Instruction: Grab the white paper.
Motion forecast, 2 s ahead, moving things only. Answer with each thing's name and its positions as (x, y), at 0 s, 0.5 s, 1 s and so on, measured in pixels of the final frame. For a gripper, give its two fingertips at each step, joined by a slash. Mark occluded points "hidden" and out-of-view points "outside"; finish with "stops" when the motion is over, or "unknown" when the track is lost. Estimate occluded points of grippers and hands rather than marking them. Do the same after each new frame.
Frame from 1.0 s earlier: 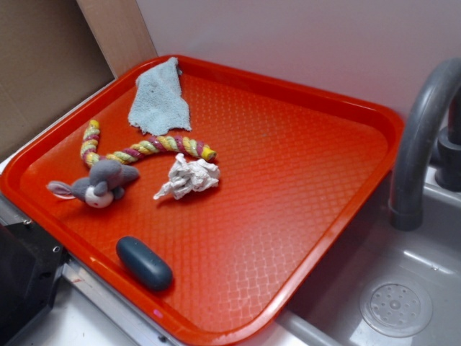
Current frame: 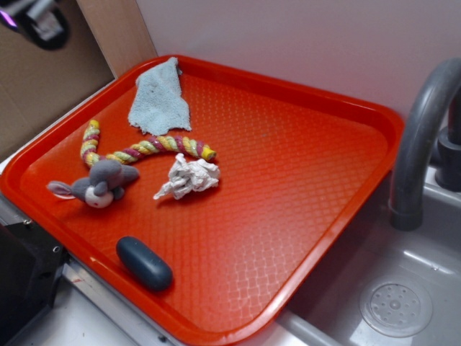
crumpled white paper: (189, 178) (189, 178) (189, 178) (188, 178) (183, 171)
robot's right gripper: (47, 24)/(72, 37) (154, 95)/(173, 127) (188, 146)/(204, 187) (191, 167)/(202, 200) (189, 133)/(202, 154)

